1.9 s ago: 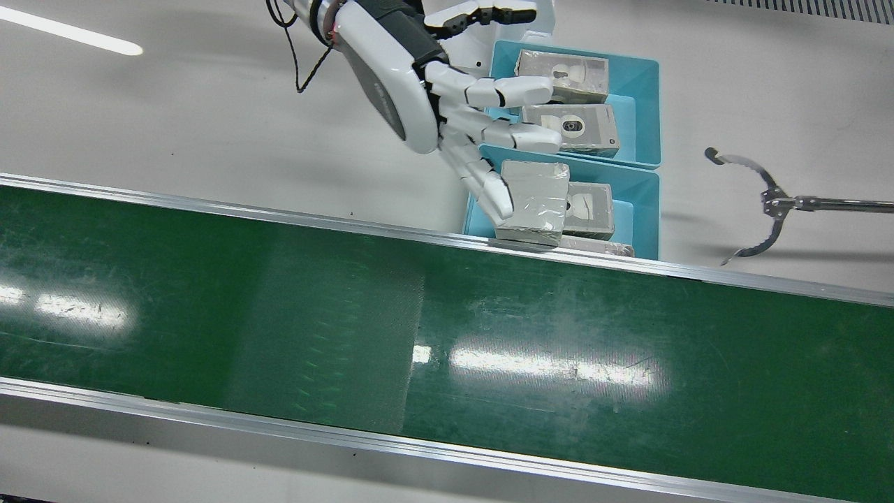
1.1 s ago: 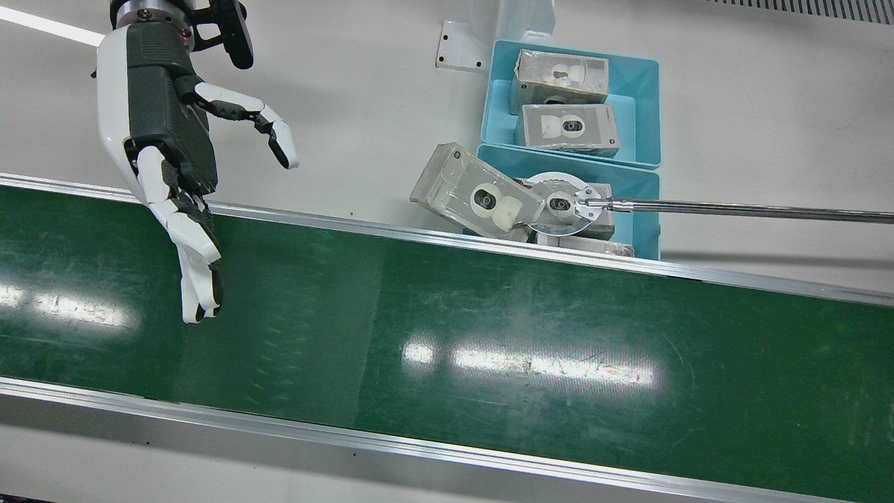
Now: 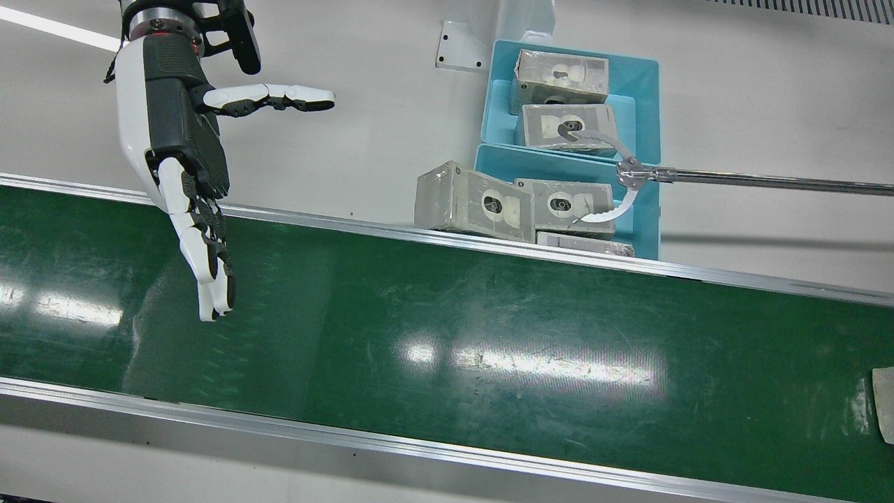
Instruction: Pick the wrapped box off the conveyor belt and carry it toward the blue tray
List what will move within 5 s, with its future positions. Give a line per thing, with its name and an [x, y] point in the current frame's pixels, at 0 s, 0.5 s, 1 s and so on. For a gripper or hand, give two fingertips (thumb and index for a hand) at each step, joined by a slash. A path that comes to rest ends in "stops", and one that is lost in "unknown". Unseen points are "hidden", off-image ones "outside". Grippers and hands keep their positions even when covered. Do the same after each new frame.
large wrapped white box: [893, 402] [893, 398] [893, 394] [890, 390] [881, 386] [850, 381] [821, 376] [798, 371] [772, 367] [745, 363] [717, 359]
small wrapped box: [475, 204] [490, 181] hidden hidden hidden hidden hidden hidden hidden hidden hidden
metal grabber claw: [563, 131]/[576, 221] [511, 150]/[513, 210] outside outside outside outside [567, 173]/[571, 230] [555, 173]/[553, 229] outside outside [715, 81]/[724, 136]
white five-fingered robot hand: [332, 102]/[223, 310] [334, 107]/[228, 311] [333, 110]/[229, 316] [330, 112]/[229, 322] [326, 116]/[229, 328] [325, 126]/[226, 332] [323, 133]/[224, 335] [321, 136]/[221, 335] [321, 136]/[221, 335] [323, 140]/[223, 338] [325, 144]/[226, 341]

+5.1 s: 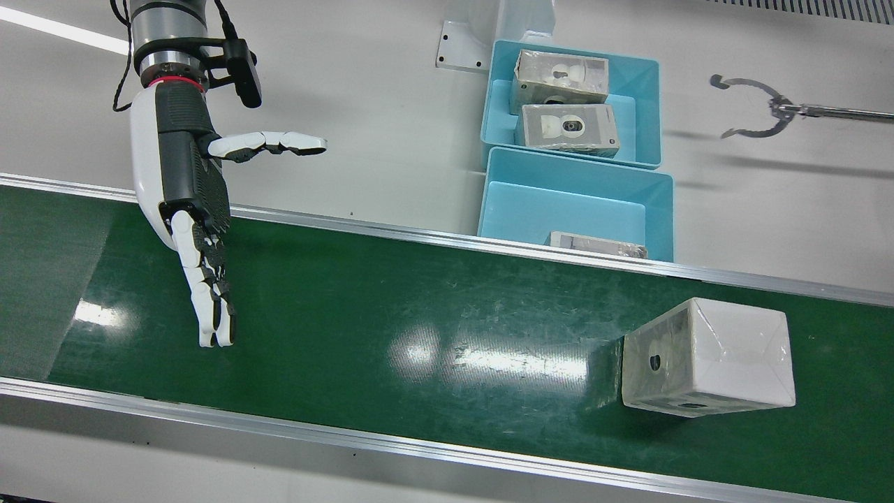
large wrapped white box: [710, 358] [670, 352] [632, 347] [604, 343] [576, 339] [547, 334] [518, 330] [486, 325] [454, 321] [420, 317] [387, 313]
small wrapped box: [567, 131] [642, 98] [700, 73] hidden hidden hidden hidden hidden hidden hidden hidden
small wrapped box: [560, 84] [566, 85] [570, 85] [572, 85] [574, 85] [579, 89] [585, 94] stops
blue tray: [573, 105] [582, 104] [590, 103] [592, 103] [593, 103] [597, 106] stops
metal grabber claw: [715, 81]/[724, 136] [710, 54]/[715, 112] [709, 36]/[711, 96] [721, 49]/[726, 104] [733, 61]/[740, 113] [692, 71]/[696, 115] [642, 81]/[643, 116] [617, 72]/[611, 105] [604, 54]/[590, 89] [599, 54]/[585, 92] [597, 62]/[588, 102]
white five-fingered robot hand: [326, 145]/[226, 342] [330, 157]/[233, 352] [335, 167]/[239, 360] [339, 173]/[246, 362] [343, 178]/[253, 364] [345, 178]/[257, 365] [347, 176]/[260, 365] [350, 180]/[264, 369] [354, 187]/[268, 375] [353, 196]/[266, 383] [351, 205]/[261, 390]

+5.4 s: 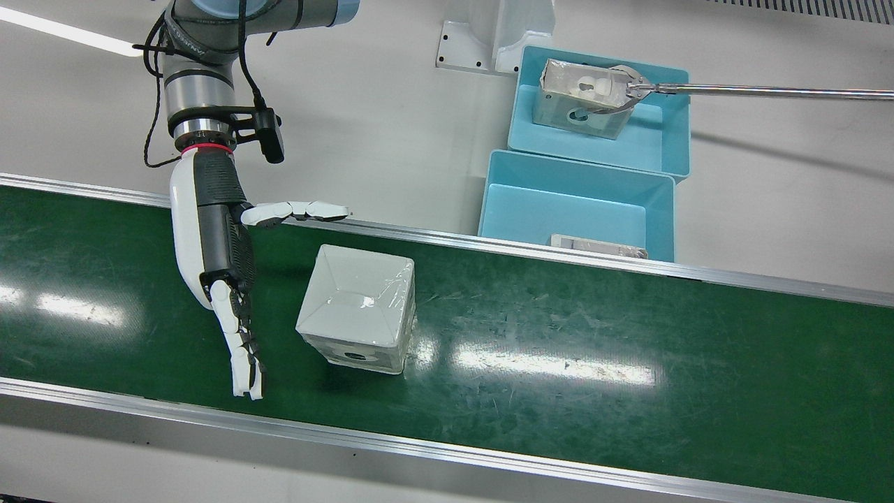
large wrapped white box: [358, 309] [333, 305] [315, 296] [307, 280] [299, 264] [382, 201] [482, 130] [536, 101] [573, 85] [581, 88] [590, 92]
small wrapped box: [584, 99] [612, 120] [665, 132] [751, 131] [838, 130] hidden hidden hidden hidden hidden hidden
metal grabber claw: [595, 68]/[590, 112] [708, 102]/[720, 148] [774, 122]/[796, 169] outside outside outside [761, 88]/[756, 155] stops
white five-fingered robot hand: [349, 214]/[257, 397] [348, 217]/[259, 399] [346, 218]/[270, 386] [340, 214]/[293, 352] [335, 210]/[316, 317] [407, 142]/[409, 251] [492, 63]/[515, 179] [542, 33]/[564, 151] [573, 20]/[599, 138] [574, 31]/[615, 148] [575, 41]/[632, 157]

